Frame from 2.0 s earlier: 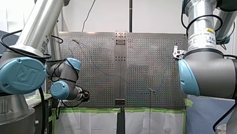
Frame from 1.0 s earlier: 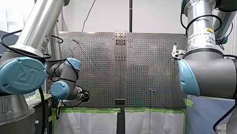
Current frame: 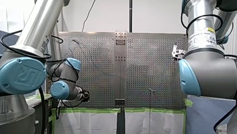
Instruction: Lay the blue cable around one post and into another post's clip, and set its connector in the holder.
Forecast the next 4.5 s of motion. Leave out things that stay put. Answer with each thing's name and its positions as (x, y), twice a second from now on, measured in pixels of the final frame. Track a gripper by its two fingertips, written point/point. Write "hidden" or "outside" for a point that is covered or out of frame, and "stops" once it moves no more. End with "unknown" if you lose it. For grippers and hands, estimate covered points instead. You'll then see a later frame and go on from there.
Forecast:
left gripper: (88, 93)/(87, 97) (88, 90)/(87, 94) (87, 87)/(87, 91) stops

